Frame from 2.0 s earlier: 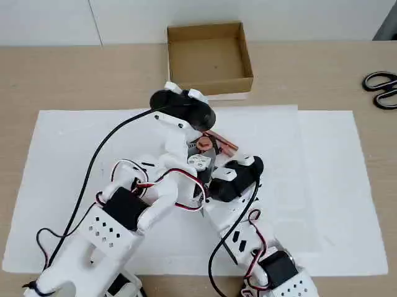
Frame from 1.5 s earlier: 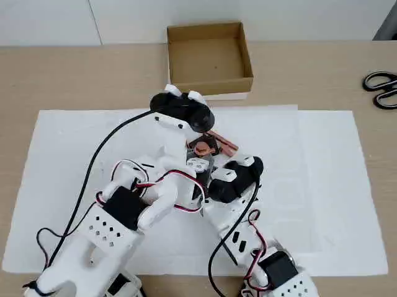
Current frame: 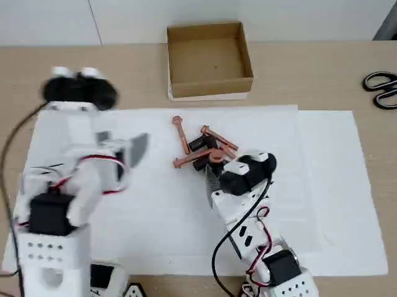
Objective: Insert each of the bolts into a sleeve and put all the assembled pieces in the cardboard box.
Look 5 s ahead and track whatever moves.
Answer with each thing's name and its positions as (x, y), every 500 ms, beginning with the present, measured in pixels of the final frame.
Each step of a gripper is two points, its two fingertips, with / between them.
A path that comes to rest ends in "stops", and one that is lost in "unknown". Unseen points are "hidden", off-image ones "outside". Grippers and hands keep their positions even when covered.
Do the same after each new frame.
copper bolt: (216, 165) (252, 122) hidden hidden hidden hidden (222, 65) (222, 65) hidden (222, 65) (222, 65)
black sleeve: (216, 168) (252, 125) hidden hidden hidden hidden (223, 66) (223, 66) hidden (223, 66) (223, 66)
left gripper: (107, 134)/(146, 135) (53, 153)/(92, 144) (53, 158)/(93, 149) (56, 162)/(96, 154) (57, 166)/(97, 158) (57, 166)/(97, 158) (58, 168)/(98, 161) (61, 171)/(100, 166) stops
right gripper: (209, 169)/(223, 164) (244, 122)/(261, 118) (229, 50)/(244, 46) (216, 49)/(229, 45) (213, 60)/(230, 56) (216, 57)/(239, 52) (226, 64)/(249, 60) (224, 104)/(247, 97) (208, 153)/(230, 144) (202, 166)/(223, 156) (201, 168)/(221, 157)

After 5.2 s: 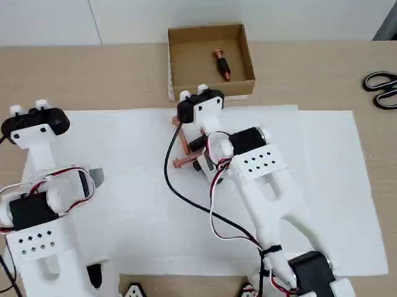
copper bolt: (194, 158) (194, 158) (194, 158) (194, 158) (194, 158) (194, 159) (194, 164) stops
black sleeve: (203, 162) hidden hidden hidden hidden hidden (228, 157) (254, 151) (285, 148) (298, 148) (297, 150)
left gripper: (63, 173)/(102, 169) (63, 173)/(102, 169) (63, 173)/(102, 169) (63, 173)/(102, 169) (63, 173)/(102, 169) (63, 173)/(102, 169) (64, 173)/(103, 169) (93, 175)/(130, 175) (140, 173)/(174, 178) (172, 157)/(204, 157) (175, 151)/(204, 133)
right gripper: (201, 168)/(221, 158) (197, 173)/(215, 159) (196, 175)/(212, 160) (196, 174)/(212, 158) (199, 170)/(208, 156) (203, 171)/(213, 159) (216, 162)/(227, 155) (247, 150)/(260, 148) (277, 145)/(291, 146) (290, 145)/(304, 147) (289, 147)/(304, 148)

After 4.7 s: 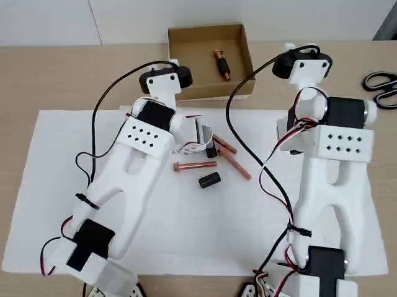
copper bolt: (195, 166) (195, 166) (195, 166) (195, 166) (195, 166) (195, 168) (190, 173) (184, 170) (172, 168) (148, 166) (159, 181)
black sleeve: (210, 180) (210, 180) (210, 180) (210, 180) (210, 180) (210, 185) (212, 218) (212, 286) hidden hidden hidden
left gripper: (176, 145)/(208, 137) (175, 155)/(201, 131) (176, 171)/(201, 144) (176, 175)/(200, 150) (177, 178)/(199, 156) (179, 177)/(195, 163) (180, 174)/(190, 165) (175, 170)/(186, 163) (166, 161)/(179, 162) (145, 157)/(158, 163) (148, 160)/(160, 166)

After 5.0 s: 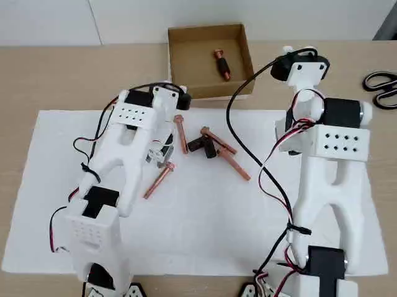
copper bolt: (159, 181) (159, 181) (159, 181) (159, 181) (159, 181) (159, 178) (155, 154) (145, 130) (125, 124) (109, 119) (94, 113)
black sleeve: (297, 150) (296, 150) (296, 150) (296, 149) (296, 149) (296, 149) (296, 147) hidden (290, 141) (282, 144) (273, 147)
left gripper: (148, 160)/(160, 166) (145, 158)/(158, 165) (152, 165)/(167, 174) (157, 170)/(171, 180) (158, 172)/(171, 181) (159, 168)/(171, 176) (154, 145)/(167, 153) (143, 122)/(157, 129) (120, 116)/(134, 121) (102, 113)/(118, 115) (84, 109)/(101, 110)
right gripper: (289, 147)/(303, 148) (288, 147)/(302, 148) (288, 146)/(302, 148) (288, 146)/(302, 147) (288, 146)/(302, 147) (288, 146)/(302, 147) (287, 141)/(301, 142) (282, 134)/(298, 132) (281, 146)/(298, 140) (273, 148)/(290, 143) (264, 150)/(281, 145)

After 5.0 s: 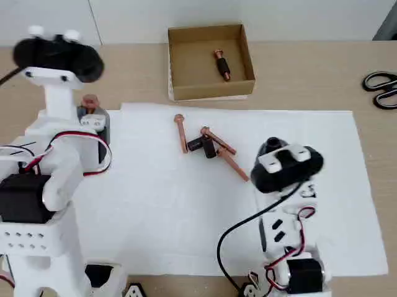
copper bolt: (94, 113) (136, 119) (178, 125) (200, 133) (200, 135) (200, 141) (203, 148) (205, 150) (206, 152) (206, 155) (206, 158)
black sleeve: (273, 147) (248, 157) (223, 166) (215, 170) (210, 172) (210, 172) (210, 172) (210, 173) hidden hidden hidden
left gripper: (84, 109)/(101, 110) (126, 113)/(142, 114) (169, 118)/(183, 119) (192, 125)/(206, 126) (191, 126)/(206, 127) (189, 131)/(204, 130) (192, 136)/(206, 133) (195, 140)/(209, 139) (198, 142)/(212, 143) (198, 146)/(212, 148) (198, 150)/(212, 152)
right gripper: (264, 150)/(281, 145) (240, 159)/(255, 154) (215, 168)/(230, 163) (207, 172)/(222, 166) (203, 175)/(217, 168) stops

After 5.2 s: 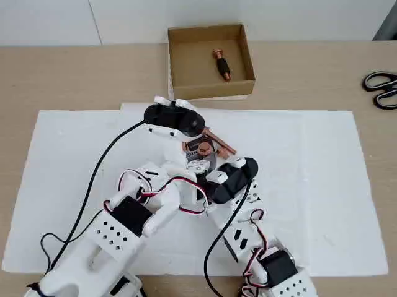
copper bolt: (205, 160) (204, 163) (204, 162) (203, 161) (204, 163) (205, 164) (204, 167) (206, 169) (208, 172) stops
left gripper: (198, 152)/(212, 154) (196, 155)/(210, 157) (196, 155)/(210, 157) (195, 155)/(210, 156) (195, 157)/(209, 158) (197, 158)/(211, 160) (197, 161)/(210, 163) (198, 163)/(212, 166) (198, 165)/(215, 171) (192, 163)/(215, 170) (188, 162)/(214, 169)

